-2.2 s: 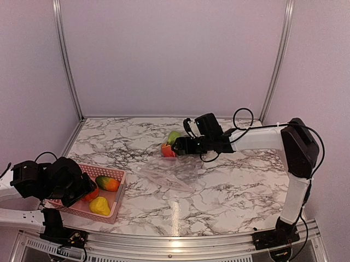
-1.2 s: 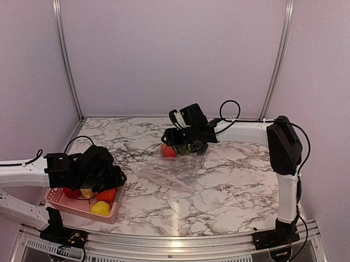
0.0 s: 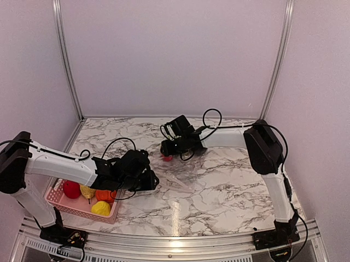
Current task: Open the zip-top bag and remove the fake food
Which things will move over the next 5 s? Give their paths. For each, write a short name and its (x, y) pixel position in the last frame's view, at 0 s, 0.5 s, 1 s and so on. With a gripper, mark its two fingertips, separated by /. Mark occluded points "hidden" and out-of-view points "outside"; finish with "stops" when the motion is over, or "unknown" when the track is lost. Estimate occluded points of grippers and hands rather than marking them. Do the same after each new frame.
red-orange fake mango: (167, 153) (166, 154) (166, 157) (165, 158) (164, 156) (163, 154) (162, 153) (162, 153) (162, 154) (165, 159) (166, 161)
robot's left gripper: (151, 182)/(159, 181) (154, 181)/(161, 180) (156, 178)/(163, 177) (160, 183)/(166, 182) (155, 178)/(160, 176) (149, 174)/(155, 172) (148, 174)/(153, 172) (148, 175)/(153, 173) stops
robot's right gripper: (161, 152)/(171, 150) (163, 152)/(169, 151) (162, 152)/(168, 152) (162, 151)/(167, 151) (162, 146)/(172, 144) (160, 138)/(169, 135) (163, 137)/(170, 134) (160, 145)/(165, 143) (159, 145)/(164, 143) (159, 149)/(164, 147) (159, 147)/(167, 145)

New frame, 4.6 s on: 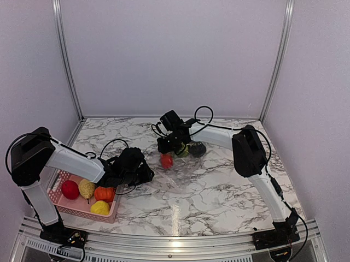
red-orange fake mango: (166, 160) (166, 162) (166, 162) (166, 163) (167, 166) (167, 169) (167, 170) (166, 170) (164, 171) (162, 169) (161, 172)
robot's left gripper: (147, 176)/(153, 174) (149, 176)/(155, 174) (152, 175)/(158, 173) (155, 172)/(163, 170) (156, 171)/(169, 168) (155, 170)/(169, 167) (156, 170)/(170, 166) (158, 169)/(172, 167) (158, 170)/(169, 169) (156, 167)/(167, 166) (157, 171)/(167, 169)
robot's right gripper: (159, 151)/(164, 149) (160, 143)/(169, 142) (165, 147)/(171, 145) (164, 153)/(169, 152) (164, 155)/(168, 155) (165, 158)/(171, 157) (175, 158)/(178, 157) (172, 166)/(174, 166) (172, 167)/(174, 167) (175, 164)/(177, 164) (176, 161)/(178, 161)

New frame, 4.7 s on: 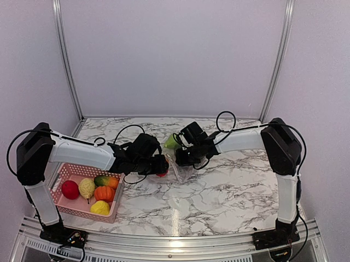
clear zip-top bag: (179, 161) (178, 162) (176, 163) (173, 164) stops
red-orange fake mango: (162, 168) (160, 174) (152, 181) (133, 180) (111, 183) (93, 189) (82, 197) (81, 204) stops
robot's left gripper: (157, 167)/(168, 166) (156, 174)/(166, 172) (148, 182)/(158, 181) (129, 183)/(140, 181) (102, 184)/(112, 178) (87, 193)/(96, 184) (75, 199)/(86, 190) (74, 191)/(89, 179) (110, 168)/(126, 162) (144, 172)/(150, 170) (146, 178)/(150, 177)
robot's right gripper: (176, 163)/(178, 163) (176, 160)/(179, 160) (176, 160)/(178, 160) (175, 154)/(177, 154) (173, 151)/(175, 151) (171, 150)/(174, 150) (171, 152)/(174, 152) (171, 149)/(175, 148) (182, 140)/(186, 140) (181, 139)/(184, 139) (182, 141)/(186, 141)

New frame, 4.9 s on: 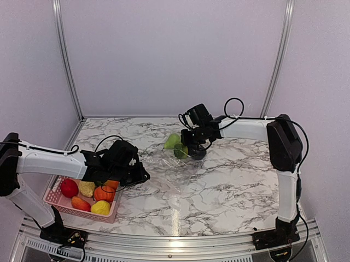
green-yellow round fake fruit: (181, 151) (181, 151) (182, 151) (180, 153) (174, 157) (172, 158) (172, 158) (171, 158) (171, 159) (170, 159) (168, 161)
robot's left gripper: (146, 178)/(149, 177) (151, 179)/(154, 178) (150, 180)/(153, 178) (151, 178)/(154, 177) (152, 176)/(156, 174) (151, 176)/(156, 174) (151, 177)/(156, 175) (150, 178)/(155, 176) (151, 177)/(158, 175) stops
robot's right gripper: (182, 141)/(185, 141) (182, 143)/(186, 142) (183, 143)/(186, 142) (184, 144)/(188, 145) (180, 151)/(184, 151) (181, 153)/(188, 152) (178, 147)/(182, 146) (173, 151)/(177, 150) (172, 151)/(177, 150) (172, 151)/(174, 151) (171, 151)/(173, 151)

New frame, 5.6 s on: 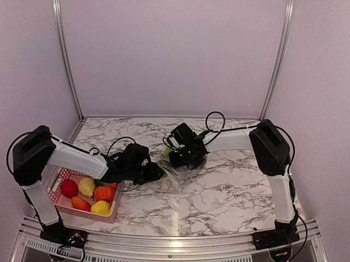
green-yellow round fake fruit: (162, 169) (161, 169) (161, 169) (160, 170) (159, 172) (158, 172) (153, 172) (140, 178) (115, 180) (87, 183) (76, 174)
robot's left gripper: (153, 176)/(163, 173) (153, 173)/(166, 169) (151, 173)/(164, 169) (148, 175)/(163, 171) (149, 174)/(165, 171) (150, 173)/(163, 171) (147, 173)/(160, 171) (133, 178)/(147, 176) (105, 183)/(119, 179) (79, 185)/(91, 176) (68, 174)/(79, 166)
robot's right gripper: (170, 165)/(174, 164) (168, 161)/(175, 158) (168, 148)/(173, 147) (163, 159)/(164, 159) (162, 167)/(163, 166) (165, 166)/(166, 166) (168, 161)/(170, 161) (168, 159)/(170, 159) (169, 155)/(171, 155) (168, 153)/(170, 153) (170, 151)/(172, 151)

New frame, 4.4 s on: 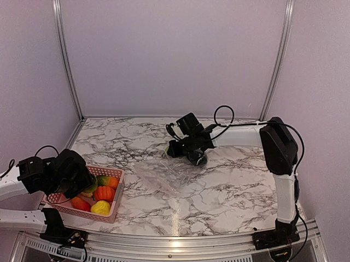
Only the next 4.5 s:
green-yellow round fake fruit: (89, 184) (76, 174) stops
light green fake pear: (174, 151) (174, 151) (174, 151) (174, 150) (175, 150) (175, 149) (176, 150) (178, 148) (179, 157) (179, 157)
dark purple fake eggplant: (197, 157) (197, 157) (197, 157) (197, 157) (196, 156) (196, 156) (197, 156) (198, 149) (198, 152) (198, 152)
robot's left gripper: (82, 187)/(94, 179) (68, 175)/(79, 167) (67, 175)/(83, 164) (74, 166)/(91, 157) (116, 162)/(135, 158) (143, 172)/(158, 168) (146, 175)/(158, 171) (147, 178)/(156, 176) (149, 177)/(154, 175) (154, 180)/(157, 179)
robot's right gripper: (168, 153)/(170, 153) (170, 151)/(172, 151) (170, 150)/(173, 149) (173, 144)/(181, 143) (171, 137)/(182, 135) (175, 137)/(182, 136) (179, 137)/(179, 137) (181, 128)/(181, 128) (182, 131)/(182, 131) (182, 131)/(182, 131)

